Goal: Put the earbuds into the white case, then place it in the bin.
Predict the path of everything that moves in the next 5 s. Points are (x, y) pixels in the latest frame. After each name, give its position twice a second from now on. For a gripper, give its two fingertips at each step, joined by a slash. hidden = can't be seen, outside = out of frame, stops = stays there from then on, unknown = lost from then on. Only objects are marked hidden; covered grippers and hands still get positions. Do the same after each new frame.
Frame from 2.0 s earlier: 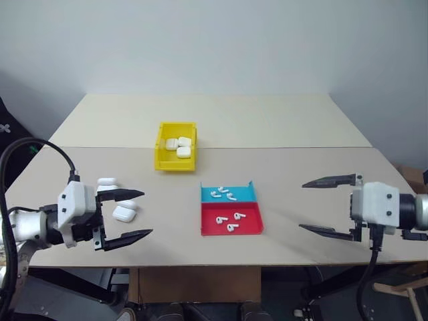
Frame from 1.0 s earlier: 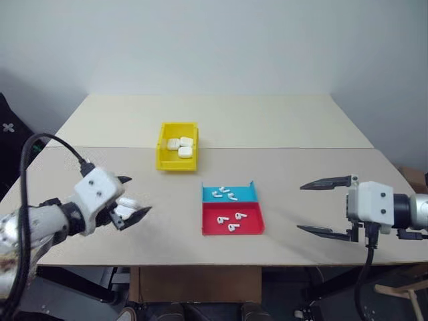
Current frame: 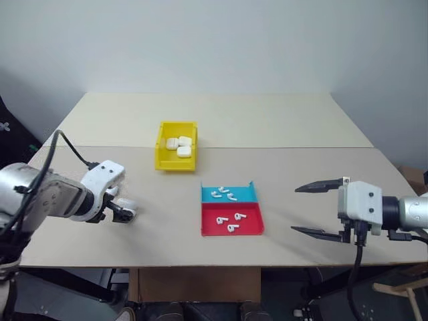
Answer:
white earbud charging case: (125, 210) (125, 210) (126, 210) (127, 211) (127, 190) (139, 166) (168, 188) (168, 209) (164, 222) stops
left gripper: (119, 193)/(133, 215) (120, 197)/(134, 217) (123, 202)/(138, 217) (122, 206)/(137, 217) (121, 189)/(139, 197) (132, 164)/(155, 176) (161, 178)/(184, 198) (163, 197)/(183, 220) (161, 209)/(179, 234) stops
right gripper: (295, 191)/(291, 227) (297, 195)/(291, 231) (297, 196)/(291, 231) (298, 196)/(292, 231) (299, 192)/(293, 226) (290, 187)/(285, 221) (263, 194)/(266, 226) (241, 204)/(243, 227) (232, 212)/(234, 232) (230, 214)/(231, 232) (228, 215)/(230, 232)

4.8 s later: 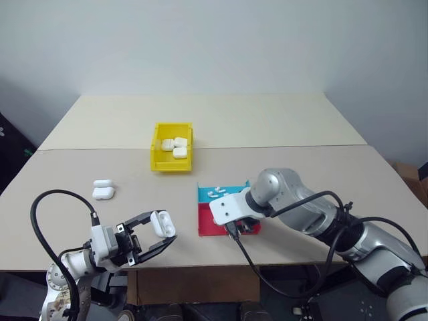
white earbud charging case: (163, 224) (163, 224) (162, 225) (161, 226) (163, 223) (170, 207) (186, 191) (194, 189) (195, 192) (196, 196) (198, 200)
white earbud: hidden hidden hidden hidden hidden (226, 206) (223, 183) (219, 166) (212, 166) (204, 175) (199, 187)
left gripper: (160, 211)/(177, 236) (160, 211)/(177, 236) (159, 212)/(176, 237) (158, 214)/(175, 237) (159, 211)/(176, 234) (166, 195)/(185, 218) (180, 180)/(203, 202) (187, 178)/(209, 202) (189, 181)/(210, 205) (191, 185)/(210, 209) (192, 188)/(212, 214)
right gripper: (228, 214)/(230, 232) (228, 217)/(230, 232) (228, 221)/(229, 232) (228, 224)/(229, 231) (227, 221)/(227, 227) (224, 202)/(224, 210) (220, 178)/(219, 189) (217, 161)/(215, 172) (210, 159)/(206, 172) (201, 167)/(198, 181) (197, 180)/(194, 193)

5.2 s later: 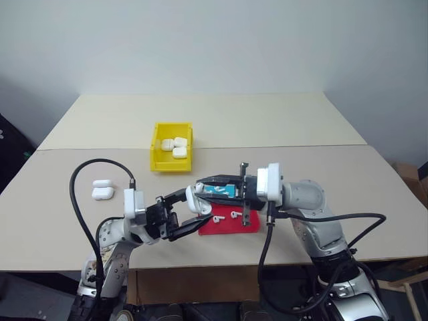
white earbud charging case: (198, 201) (199, 203) (200, 203) (191, 215) (183, 225) (187, 223) (192, 223) (191, 224) (191, 224) (190, 223) (191, 220)
white earbud: (199, 189) (199, 191) (201, 196) (192, 207) (185, 217) (188, 215) (193, 215) (193, 216) (192, 216) (191, 215) (193, 212)
left gripper: (193, 189)/(213, 215) (194, 191)/(213, 217) (195, 192)/(215, 218) (186, 203)/(204, 230) (180, 212)/(196, 239) (183, 211)/(199, 237) (188, 211)/(203, 237) (188, 211)/(203, 237) (187, 211)/(203, 237) (187, 211)/(202, 237) (188, 207)/(203, 234)
right gripper: (197, 181)/(195, 195) (197, 185)/(195, 197) (199, 182)/(198, 202) (213, 176)/(213, 193) (225, 171)/(225, 185) (227, 181)/(225, 191) (224, 189)/(222, 199) (223, 191)/(221, 199) (224, 192)/(223, 199) (225, 193)/(224, 199) (229, 183)/(227, 188)

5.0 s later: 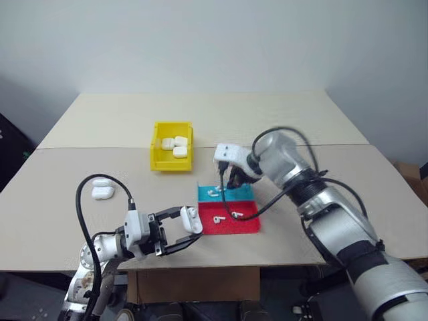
white earbud charging case: (191, 220) (195, 203) (188, 222) (185, 229) stops
white earbud: (193, 212) (196, 196) (190, 214) (187, 221) stops
left gripper: (188, 207)/(203, 234) (191, 191)/(205, 217) (186, 209)/(197, 236) (183, 216)/(195, 243) stops
right gripper: (229, 183)/(227, 188) (246, 137)/(245, 140) (235, 168)/(234, 177) (222, 183)/(225, 194) (218, 183)/(222, 194) (217, 185)/(221, 194) stops

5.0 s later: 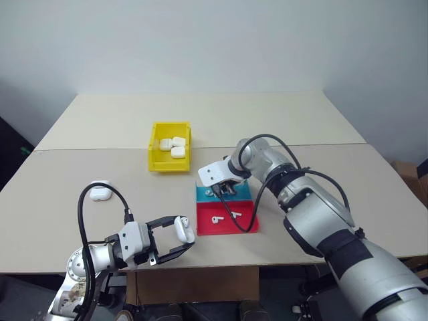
white earbud charging case: (185, 229) (185, 229) (185, 227) (190, 213) (210, 189) (213, 184) (212, 181) (212, 182) (212, 182) (214, 180) (223, 169)
white earbud: (185, 222) (186, 221) (187, 220) (191, 206) (211, 181) (215, 177) (214, 174) (214, 175) (214, 175) (216, 174) (223, 163)
white earbud: hidden hidden hidden hidden (244, 139) (233, 167) (228, 178) (221, 182) (218, 186) (219, 185) (229, 174)
left gripper: (182, 217)/(195, 243) (182, 216)/(195, 242) (183, 215)/(195, 241) (187, 201)/(200, 227) (206, 177)/(221, 203) (209, 172)/(225, 199) (207, 171)/(225, 197) (207, 171)/(225, 197) (208, 171)/(225, 198) (209, 170)/(227, 195) (215, 160)/(235, 183)
right gripper: (216, 187)/(218, 193) (216, 187)/(218, 193) (217, 184)/(219, 189) (217, 138)/(215, 145) (243, 130)/(245, 135) (232, 159)/(233, 164) (227, 170)/(228, 176) (221, 175)/(221, 180) (219, 178)/(217, 185) (223, 178)/(218, 187) (237, 177)/(235, 181)

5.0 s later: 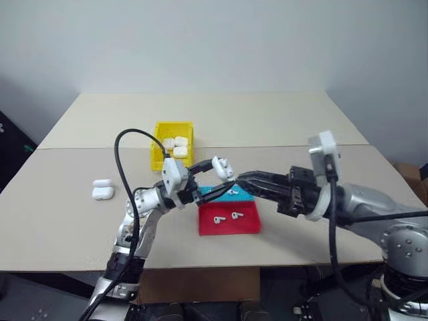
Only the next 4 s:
white earbud charging case: (223, 169) (230, 169) (227, 173) (226, 173) (225, 178) (198, 138) (171, 151) (172, 158) (169, 159)
left gripper: (215, 160)/(235, 183) (223, 159)/(241, 182) (221, 163)/(237, 187) (221, 164)/(236, 187) (221, 167)/(235, 190) (190, 131)/(209, 145) (163, 148)/(180, 150) (159, 143)/(190, 145) (161, 150)/(180, 171)
right gripper: (237, 177)/(235, 181) (219, 185)/(219, 188) (216, 183)/(216, 186) (220, 181)/(220, 183) (229, 175)/(229, 177) (246, 160)/(246, 163) (246, 169)/(246, 171) (246, 177)/(246, 179) (267, 199)/(267, 201)

